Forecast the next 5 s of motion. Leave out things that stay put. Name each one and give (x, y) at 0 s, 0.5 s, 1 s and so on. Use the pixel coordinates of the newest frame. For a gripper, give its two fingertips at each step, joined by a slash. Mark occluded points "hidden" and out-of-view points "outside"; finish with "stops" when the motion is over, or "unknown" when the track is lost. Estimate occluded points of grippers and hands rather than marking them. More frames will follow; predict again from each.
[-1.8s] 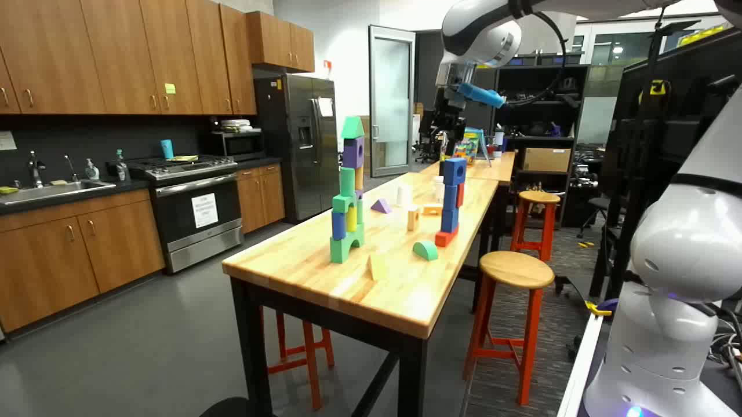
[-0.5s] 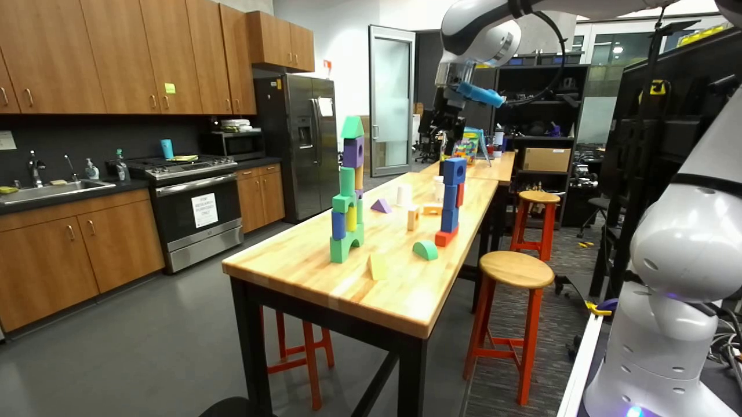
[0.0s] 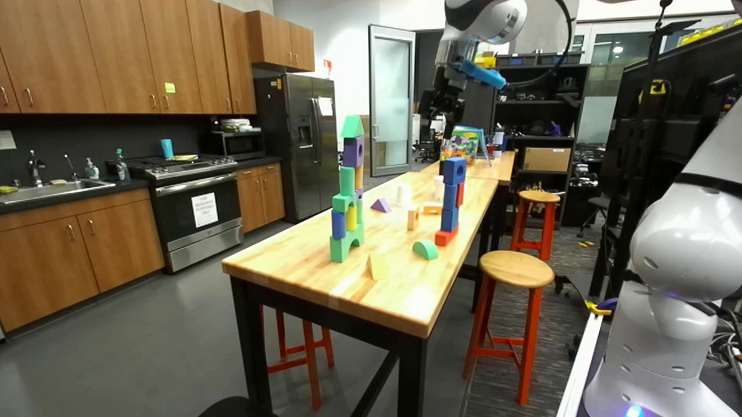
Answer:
gripper: (443, 144)/(423, 141) (450, 106)/(430, 98) (453, 100)/(433, 92) (450, 101)/(429, 92) (430, 85)/(406, 71) (429, 68)/(404, 54) (436, 71)/(413, 57) (441, 84)/(419, 70) (440, 84)/(418, 70) (441, 90)/(419, 77) (441, 102)/(419, 91)

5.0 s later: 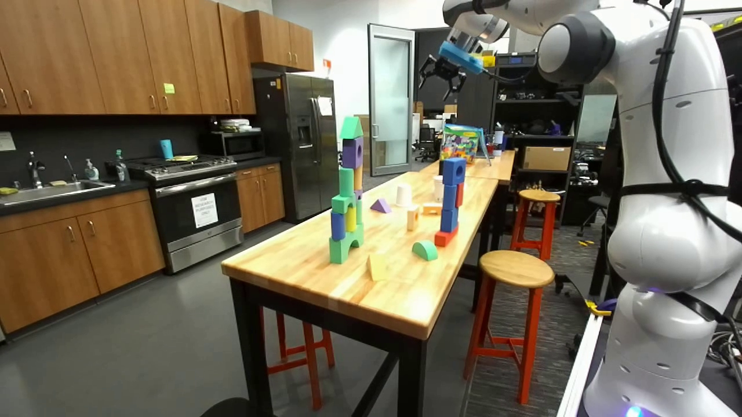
gripper: (441, 102)/(419, 91) (437, 112)/(416, 102) (429, 124)/(408, 114) (423, 132)/(402, 122) (432, 137)/(410, 131) (438, 139)/(416, 136) (446, 140)/(427, 140) (460, 146)/(448, 149) (460, 148)/(449, 152) (460, 153)/(453, 156) (463, 153)/(464, 156)

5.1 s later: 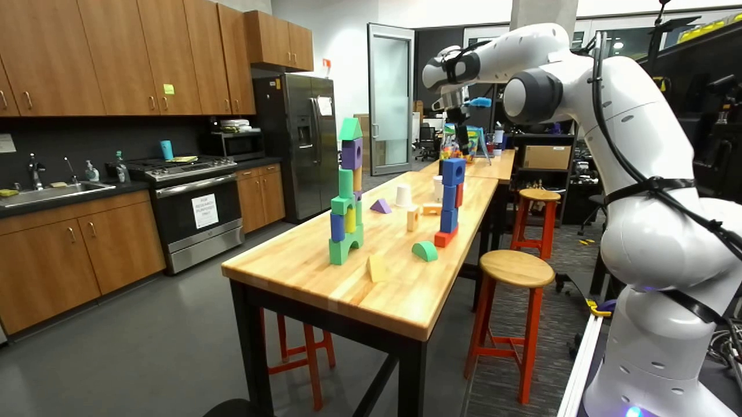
gripper: (463, 153)/(465, 156) (459, 153)/(464, 156) (456, 166)/(460, 169) (456, 166)/(459, 169) (452, 175)/(455, 177) (446, 175)/(452, 176) (444, 173)/(454, 175) (437, 173)/(447, 176) (439, 175)/(449, 177) (436, 177)/(445, 179) (434, 183)/(442, 186)

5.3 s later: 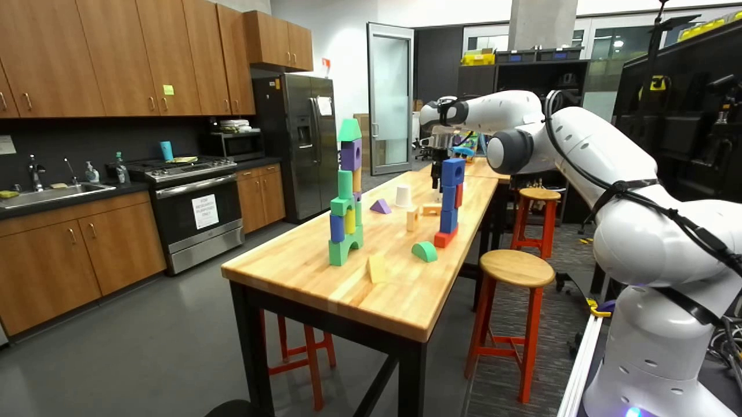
gripper: (434, 189)/(441, 193) (435, 191)/(442, 195) (434, 190)/(441, 195) (426, 187)/(433, 192) (424, 183)/(431, 189) (428, 194)/(434, 199) (432, 196)/(437, 202) (433, 199)/(438, 205) (438, 206)/(443, 212) stops

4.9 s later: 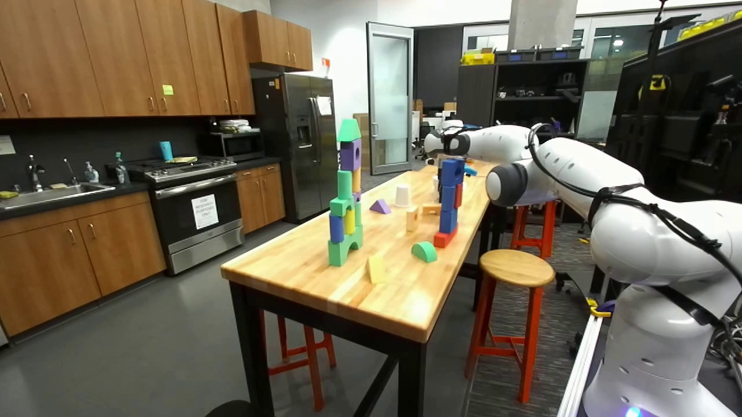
orange arch block: (434, 210) (434, 210) (432, 211) (433, 202) (439, 167) (447, 128) stops
gripper: (441, 204)/(447, 210) (428, 203)/(434, 210) (426, 207)/(429, 210) (426, 204)/(429, 206) (434, 166)/(437, 168) (442, 120)/(445, 121) stops

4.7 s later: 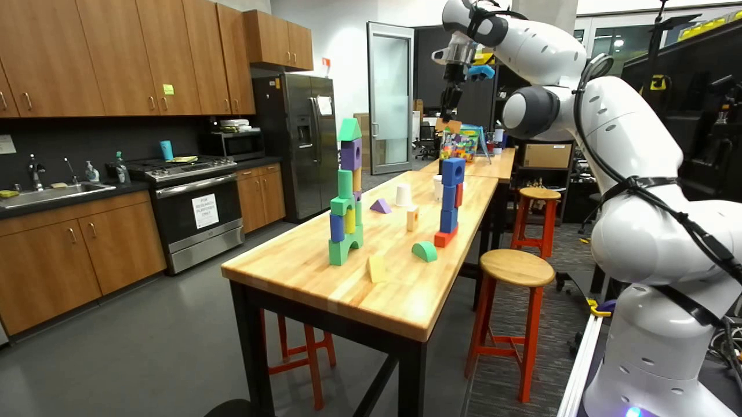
orange arch block: (448, 125) (448, 125) (442, 128) (442, 129) (446, 129) (449, 130) (447, 133) (451, 132) (456, 132) (461, 130) (464, 124)
gripper: (441, 122)/(445, 123) (441, 122)/(445, 123) (435, 125)/(439, 125) (435, 127)/(439, 128) (439, 127)/(444, 127) (441, 127)/(446, 127) (439, 130)/(444, 130) (429, 137)/(435, 136) (438, 133)/(445, 132) (453, 130)/(460, 129) (456, 122)/(463, 122)

